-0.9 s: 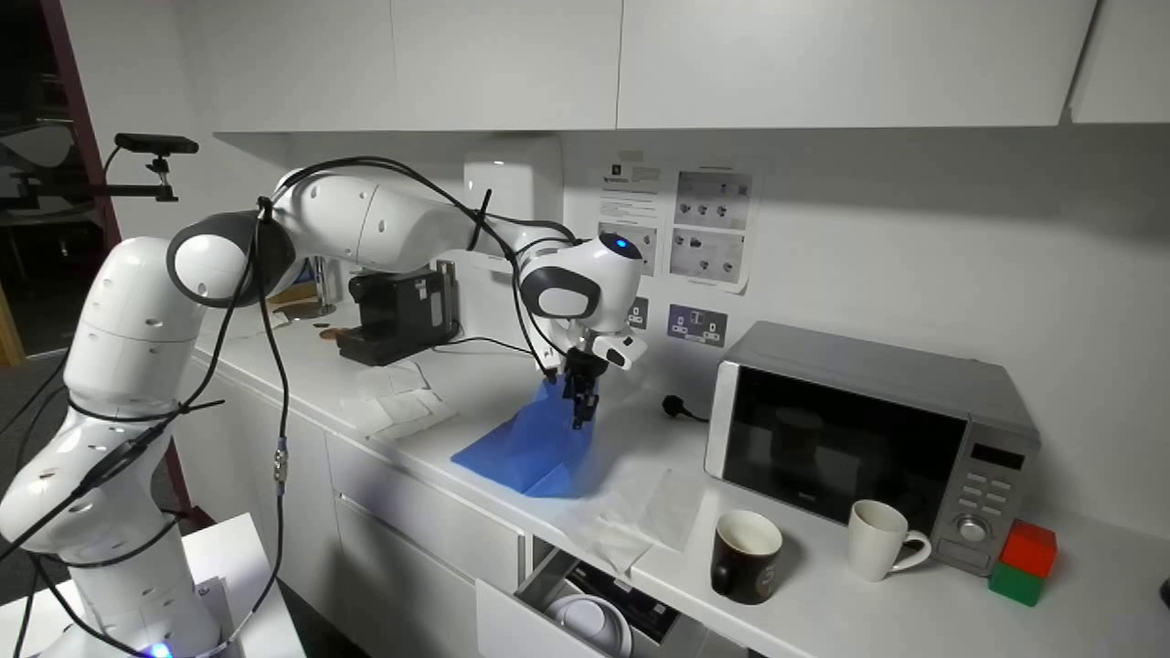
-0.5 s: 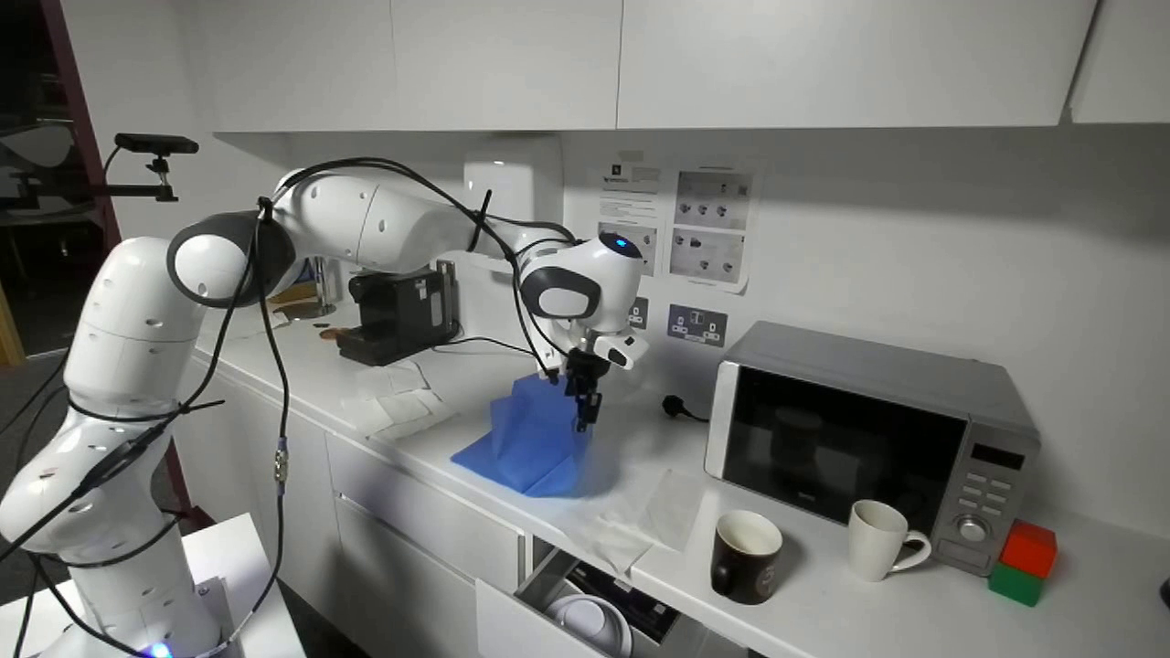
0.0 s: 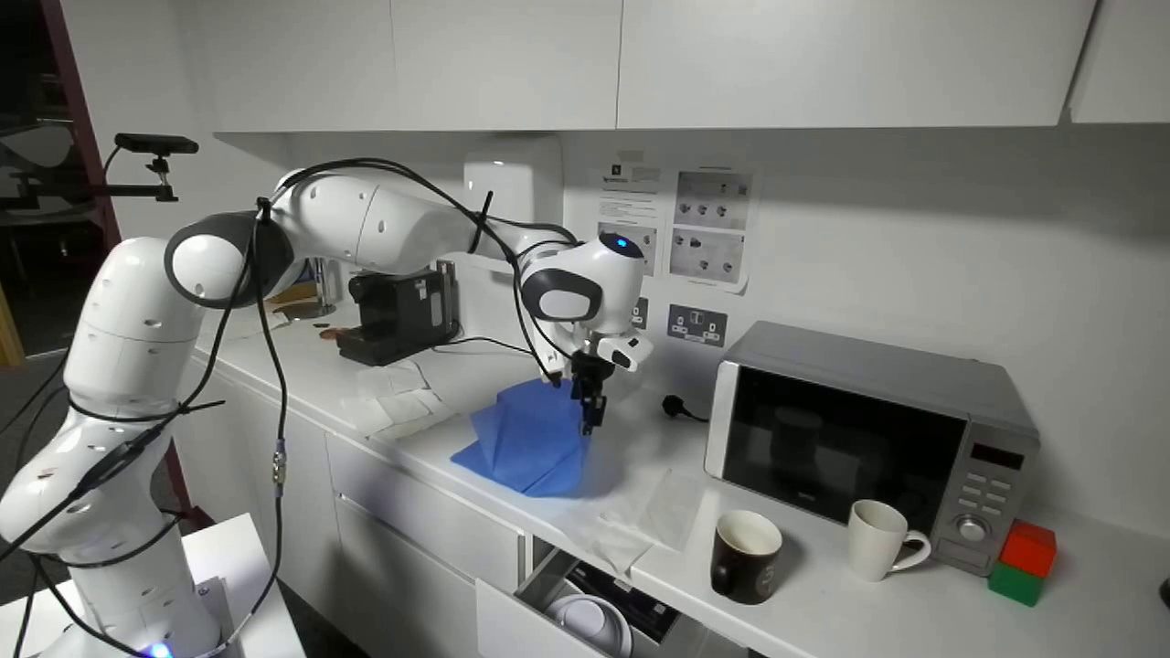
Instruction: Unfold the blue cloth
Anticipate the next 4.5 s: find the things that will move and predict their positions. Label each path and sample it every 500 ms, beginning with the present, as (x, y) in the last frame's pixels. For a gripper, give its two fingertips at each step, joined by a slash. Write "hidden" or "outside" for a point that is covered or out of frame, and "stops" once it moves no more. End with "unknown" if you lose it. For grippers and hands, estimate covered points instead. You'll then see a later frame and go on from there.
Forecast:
blue cloth: (530, 442) (534, 446) (538, 451) (543, 457) (546, 460) (556, 466) (565, 475) stops
gripper: (585, 435)/(576, 402) (593, 446)/(589, 432) (601, 485)/(597, 477) (600, 484)/(592, 471) (601, 472)/(595, 458) (589, 463)/(586, 447) (582, 462)/(579, 446) (578, 453)/(576, 438) (567, 418)/(563, 401) (548, 400)/(540, 384)

